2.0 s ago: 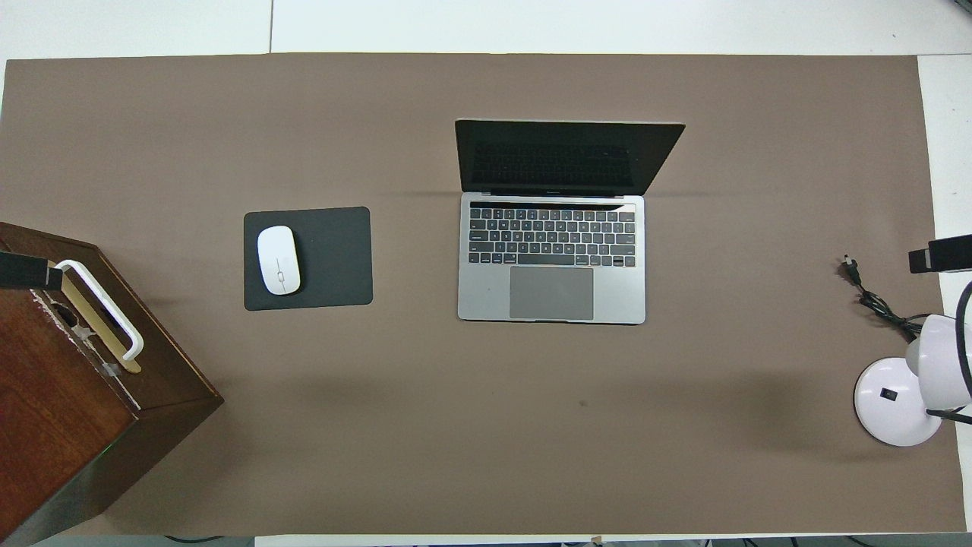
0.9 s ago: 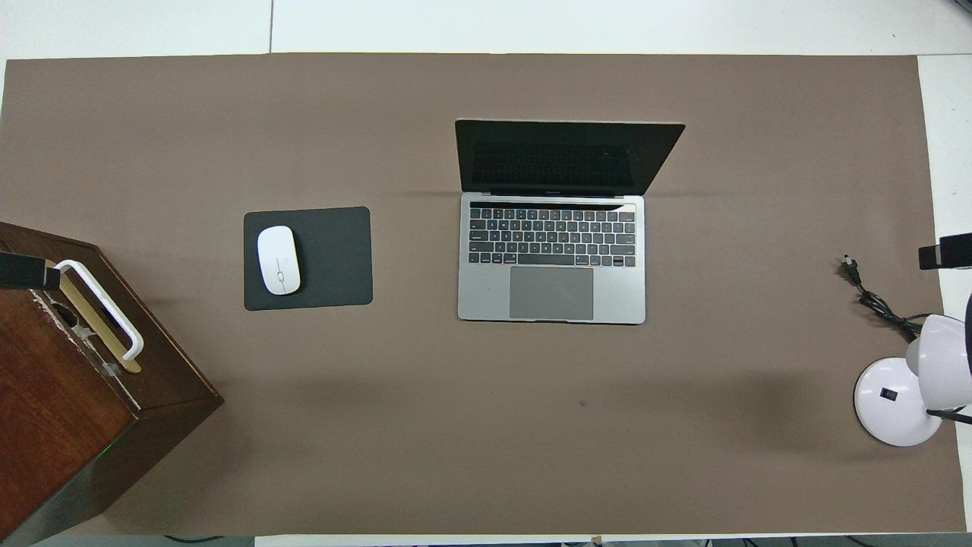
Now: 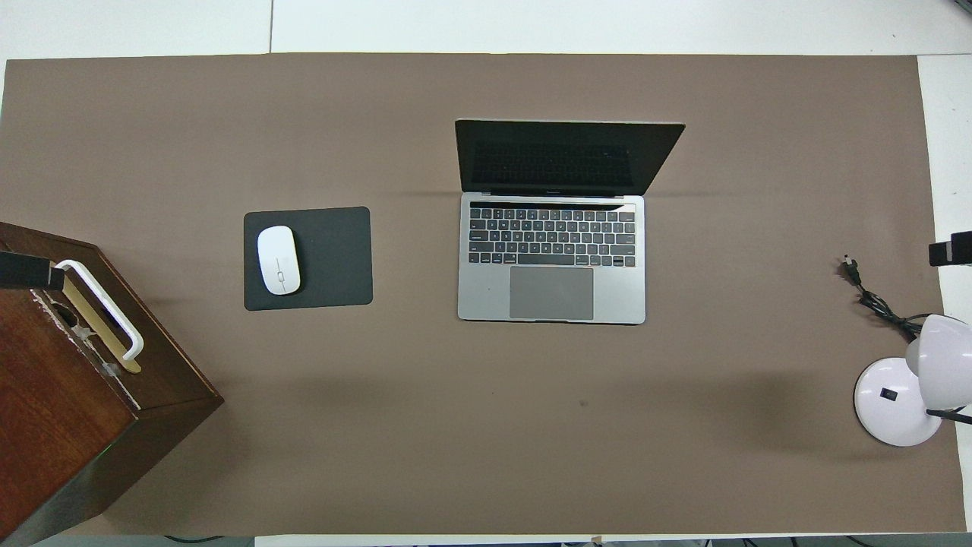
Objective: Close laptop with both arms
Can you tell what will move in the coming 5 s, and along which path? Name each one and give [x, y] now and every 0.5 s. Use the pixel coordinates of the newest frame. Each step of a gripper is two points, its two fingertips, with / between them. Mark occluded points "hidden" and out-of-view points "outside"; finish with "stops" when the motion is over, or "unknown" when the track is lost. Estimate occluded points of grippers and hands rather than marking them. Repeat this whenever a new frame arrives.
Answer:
robot's left gripper: [51, 279]/outside [34, 281]/outside [14, 272]/[13, 272] [57, 244]/[57, 244] [152, 269]/[151, 269] [229, 270]/[229, 270] [283, 262]/[282, 262] [354, 254]/[354, 254] [408, 261]/[407, 261] [442, 273]/[441, 273] [468, 287]/[468, 287]
robot's right gripper: outside/[937, 254] outside/[938, 254] outside/[939, 250] outside/[939, 250] outside/[954, 251] outside/[953, 251] outside/[942, 261] outside/[940, 244] outside/[958, 177] outside [903, 51]/[902, 51]

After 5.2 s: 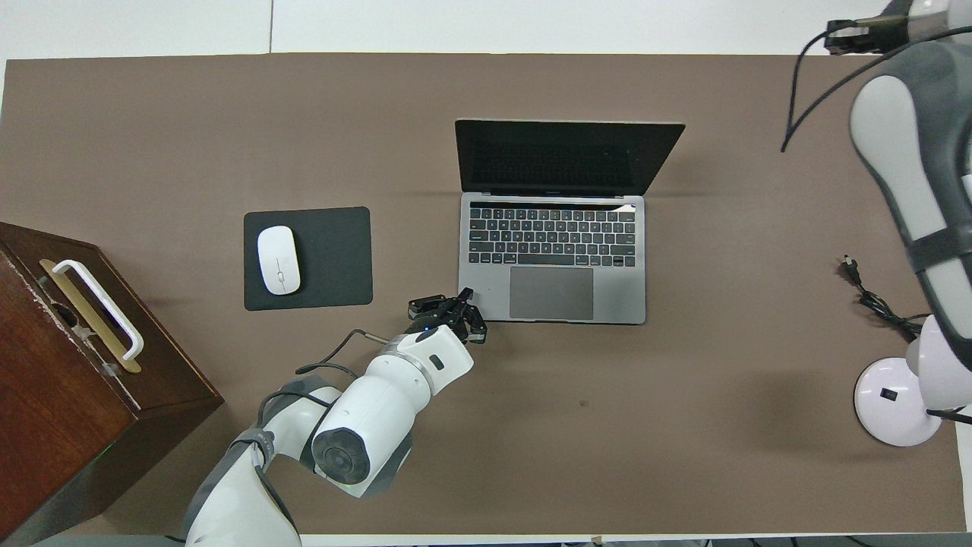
silver laptop: [557, 220] [557, 220] [557, 220] [557, 228] [555, 245] [555, 257] stops
robot's right gripper: [836, 43]/[836, 43] [671, 47]/[671, 46] [632, 62]/[631, 62] [596, 125]/[595, 125] [595, 176]/[595, 176] [594, 227]/[593, 227] [593, 242]/[593, 242] [592, 247]/[592, 247] [592, 249]/[592, 249] [591, 249]/[590, 249] [601, 238]/[600, 237]

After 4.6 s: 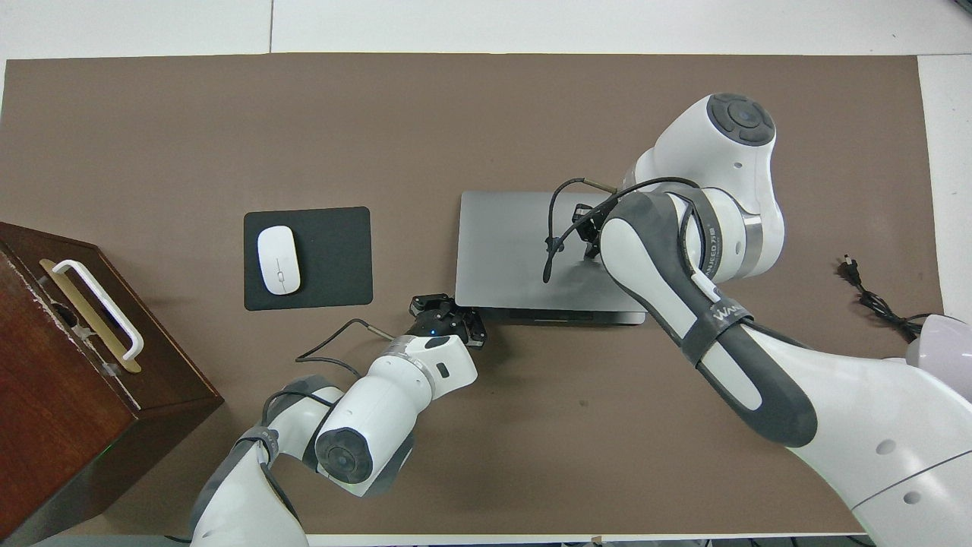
robot's left gripper: [470, 292]/[469, 291] [470, 291]/[469, 291] [468, 290]/[468, 290] [463, 287]/[462, 286] [445, 296]/[445, 296] [391, 328]/[391, 328] [286, 329]/[281, 328] [210, 312]/[148, 307] [97, 286]/[18, 296] [69, 253]/outside [106, 237]/[28, 248]
robot's right gripper: [590, 249]/[590, 249] [612, 227]/[612, 227] [746, 153]/[745, 153] [831, 147]/[792, 149] [911, 145]/[836, 145] [925, 153]/[849, 155] [939, 159]/[860, 150] [960, 171]/[877, 161] outside/[901, 162] outside/[888, 175] [953, 218]/[871, 212]

